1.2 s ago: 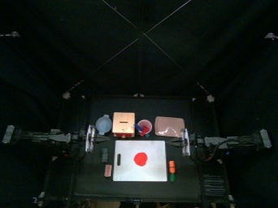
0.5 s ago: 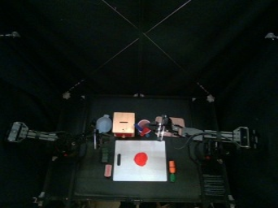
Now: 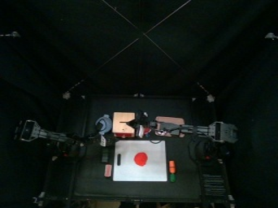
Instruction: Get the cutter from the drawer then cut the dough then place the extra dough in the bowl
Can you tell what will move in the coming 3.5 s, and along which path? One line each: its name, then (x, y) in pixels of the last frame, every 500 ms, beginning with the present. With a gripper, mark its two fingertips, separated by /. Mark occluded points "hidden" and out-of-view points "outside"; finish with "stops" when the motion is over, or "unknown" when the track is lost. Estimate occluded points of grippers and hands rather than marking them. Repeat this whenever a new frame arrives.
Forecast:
wooden drawer with red front: (124, 129) (124, 129) (124, 129) (124, 129) (124, 130) (124, 134) (123, 138) (124, 138)
robot's left gripper: (115, 136)/(118, 140) (119, 136)/(124, 138) (120, 135)/(126, 136) (122, 133)/(127, 133) (122, 133)/(126, 134) (122, 141)/(126, 141) (122, 146)/(126, 147) (122, 147)/(126, 148)
robot's right gripper: (130, 124)/(130, 124) (122, 123)/(122, 123) (121, 124)/(121, 124) (123, 125)/(123, 125) stops

